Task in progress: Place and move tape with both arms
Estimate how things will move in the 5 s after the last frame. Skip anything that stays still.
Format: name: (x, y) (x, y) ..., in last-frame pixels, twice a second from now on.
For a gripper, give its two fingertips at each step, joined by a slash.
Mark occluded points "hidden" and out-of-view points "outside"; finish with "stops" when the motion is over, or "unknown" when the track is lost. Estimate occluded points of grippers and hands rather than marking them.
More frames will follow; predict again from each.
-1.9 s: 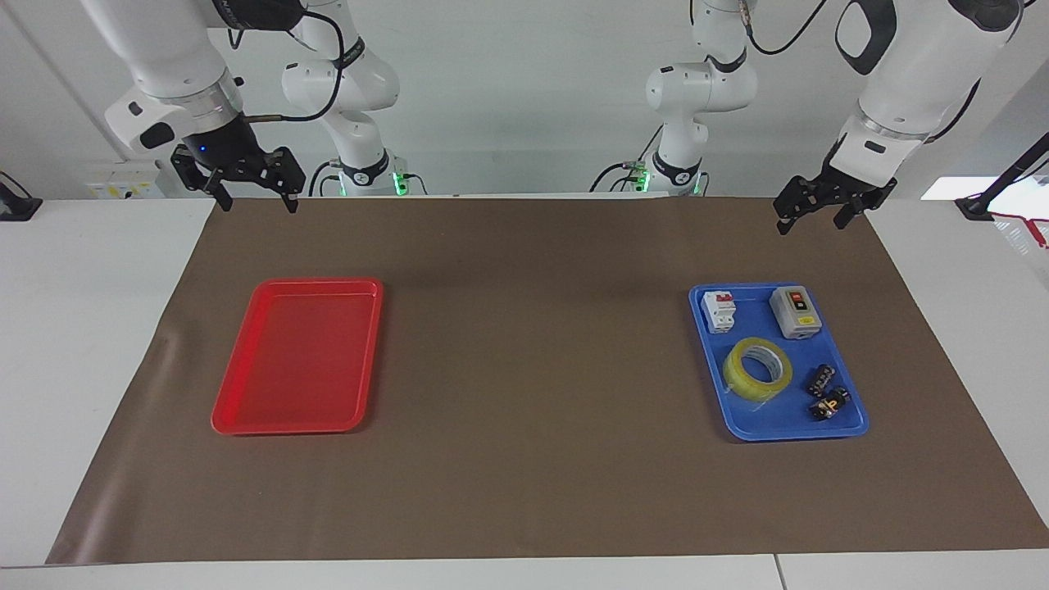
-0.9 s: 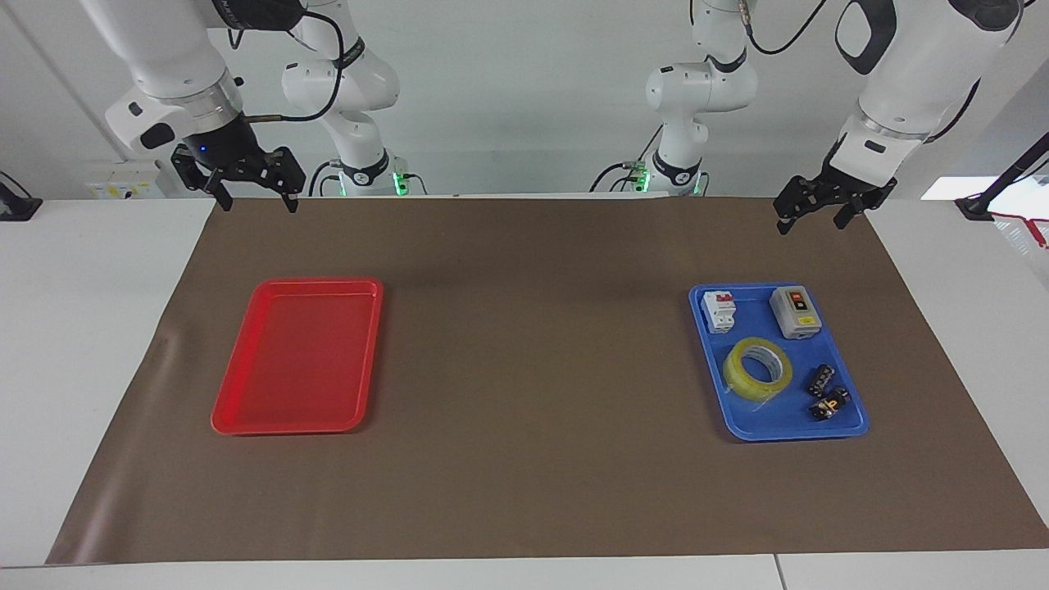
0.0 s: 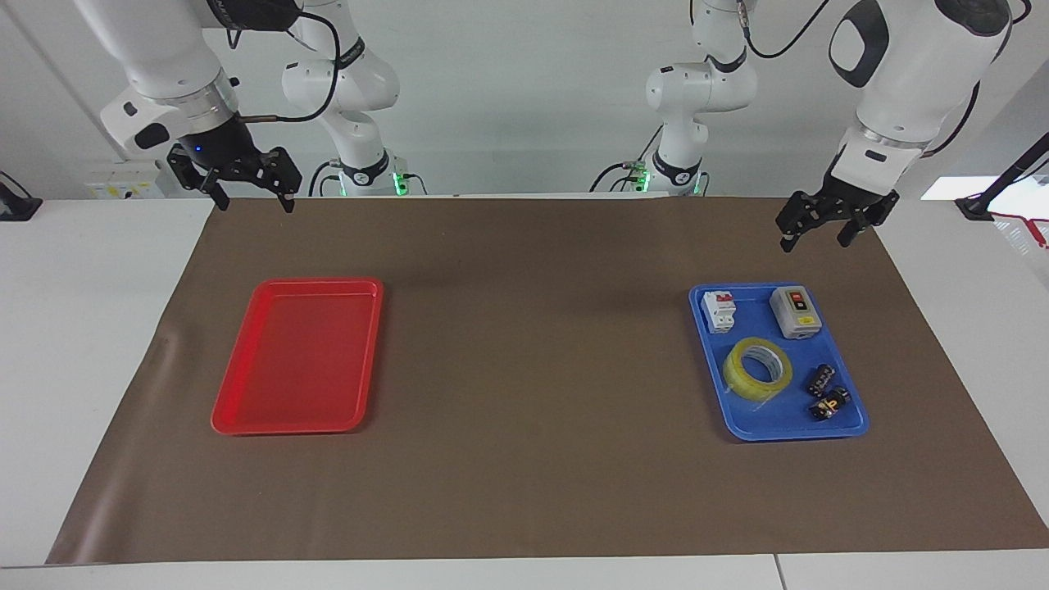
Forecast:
yellow tape roll: (757, 369) (757, 369) (757, 369) (757, 369) (759, 368) (769, 359) (685, 344) (564, 341) (556, 345) stops
robot's left gripper: (789, 247)/(843, 242) (776, 299)/(824, 294) (772, 347)/(817, 341) (765, 365)/(807, 358) (769, 366)/(795, 361) (787, 359)/(797, 357) (707, 343)/(716, 340) (579, 336)/(588, 333) (568, 345)/(580, 340) (583, 335)/(625, 320) (673, 299)/(720, 288)
robot's right gripper: (226, 205)/(287, 208) (226, 205)/(287, 208) (226, 205)/(287, 208) (226, 205)/(287, 208) (226, 205)/(287, 208) (229, 206)/(290, 208) (227, 206)/(288, 209) (222, 209)/(284, 212) (221, 209)/(283, 212) (225, 210)/(287, 212) (326, 233)/(386, 225)

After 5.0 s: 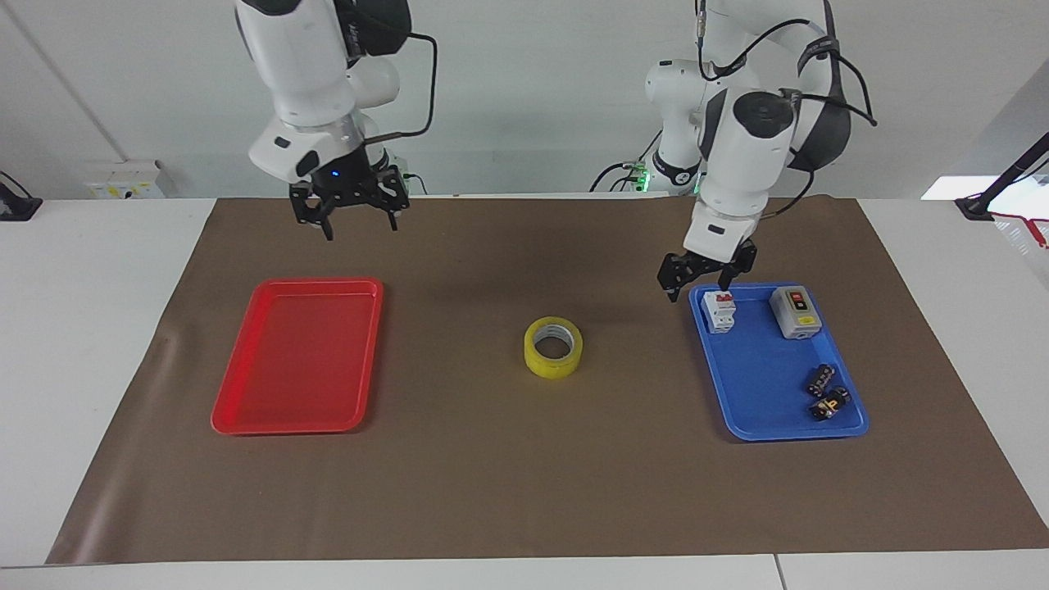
yellow tape roll: (552, 347) (552, 347) (552, 347) (552, 347) (551, 346) (529, 341) (440, 338) (352, 339) (299, 337) stops
robot's left gripper: (677, 297)/(723, 286) (751, 259)/(801, 251) (794, 236)/(846, 230) stops
robot's right gripper: (332, 236)/(391, 227) (464, 307)/(514, 300) (512, 341)/(557, 336) (504, 351)/(547, 344) (514, 352)/(538, 348) (511, 348)/(522, 347) (407, 348)/(419, 346) (300, 356)/(313, 352) (270, 353)/(282, 348) (276, 350)/(287, 345) (276, 352)/(294, 345)

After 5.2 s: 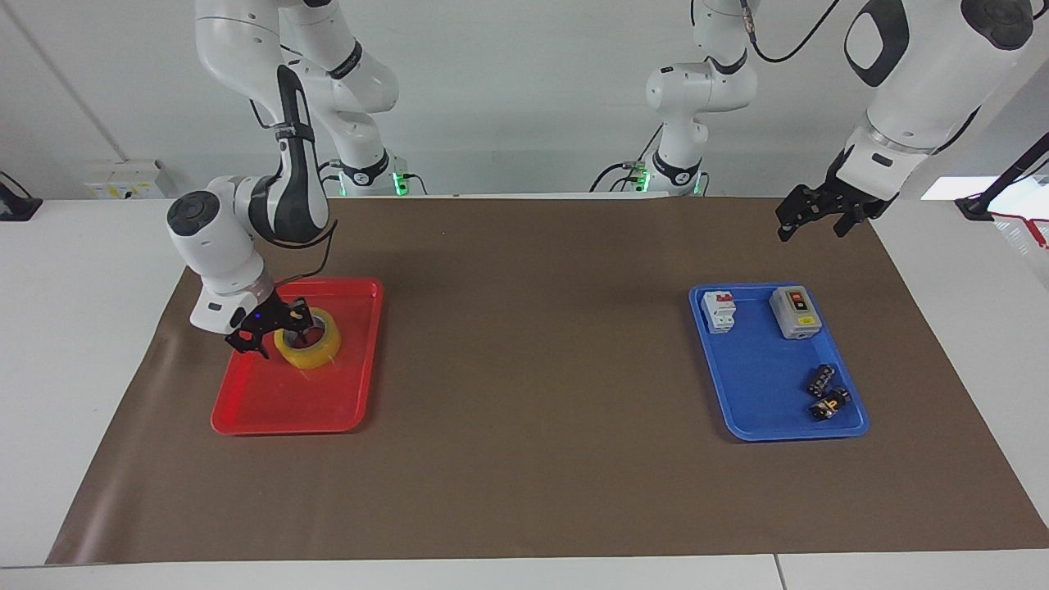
robot's right gripper: (268, 356)/(302, 342) (270, 346)/(323, 337) (255, 287)/(311, 289) (229, 206)/(285, 214) (217, 182)/(273, 191) (221, 187)/(282, 191) (220, 186)/(282, 189) (222, 185)/(283, 190) (219, 185)/(280, 190) (213, 201)/(274, 207) (209, 200)/(270, 206)

